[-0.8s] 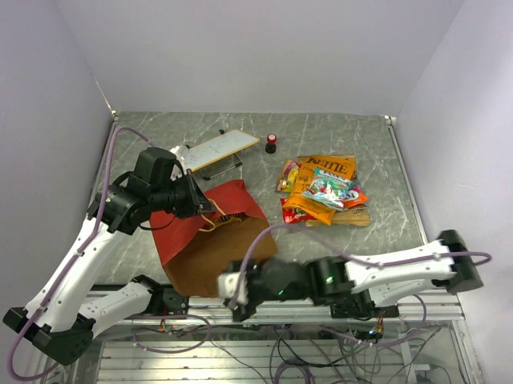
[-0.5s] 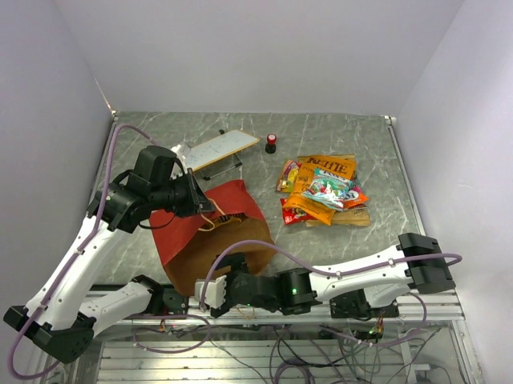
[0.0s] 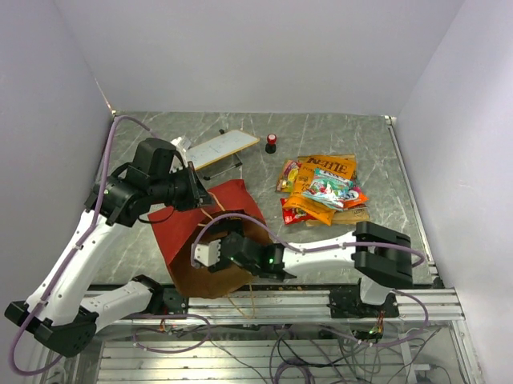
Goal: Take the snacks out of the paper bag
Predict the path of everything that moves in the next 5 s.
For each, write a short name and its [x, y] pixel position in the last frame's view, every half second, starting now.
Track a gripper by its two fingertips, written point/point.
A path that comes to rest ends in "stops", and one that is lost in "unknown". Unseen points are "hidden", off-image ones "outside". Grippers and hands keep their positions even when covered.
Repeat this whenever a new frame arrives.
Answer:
red paper bag: [209, 238] [208, 238] [210, 236] [213, 236] [220, 240] [227, 241] [236, 224] [220, 210] [203, 210] [200, 212] [194, 211]
yellow M&M's packet: hidden hidden hidden hidden hidden hidden [286, 186] [289, 169] [299, 163] [302, 161] [320, 166]
robot's left gripper: [214, 202]/[214, 202] [217, 201]/[217, 201] [218, 203]/[218, 203] [219, 200]/[219, 200] [223, 194]/[223, 194] [238, 178]/[238, 178] [245, 167]/[245, 167] [180, 185]/[180, 185] [137, 198]/[137, 198] [123, 205]/[129, 202] [99, 193]/[125, 180]
robot's right gripper: [219, 245]/[220, 221] [216, 235]/[213, 214] [214, 219]/[213, 210] [210, 221]/[210, 220] [225, 260]/[224, 258] [263, 215]/[264, 213] [280, 165]/[282, 164] [286, 141]/[288, 140] [306, 145]/[308, 145] [306, 144]/[308, 143] [323, 151]/[325, 151]

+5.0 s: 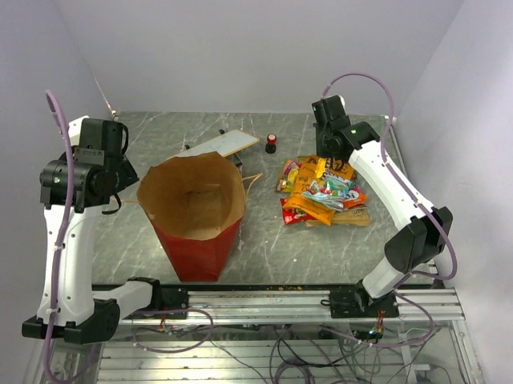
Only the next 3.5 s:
yellow M&M's packet: [321, 166] [331, 184] [329, 195] stops
robot's left gripper: [98, 192]/[124, 178] [106, 171]/[140, 154] [129, 162]/[162, 152] [161, 155]/[193, 161] [147, 125]/[176, 135] [106, 117]/[138, 118] [118, 110]/[154, 107] [116, 111]/[152, 107]
robot's right gripper: [326, 152]/[327, 152] [331, 169]/[332, 168] [318, 182]/[328, 177] [304, 166]/[335, 159] [359, 133]/[392, 135] [382, 124]/[413, 134] [373, 122]/[405, 135] [383, 117]/[415, 132]

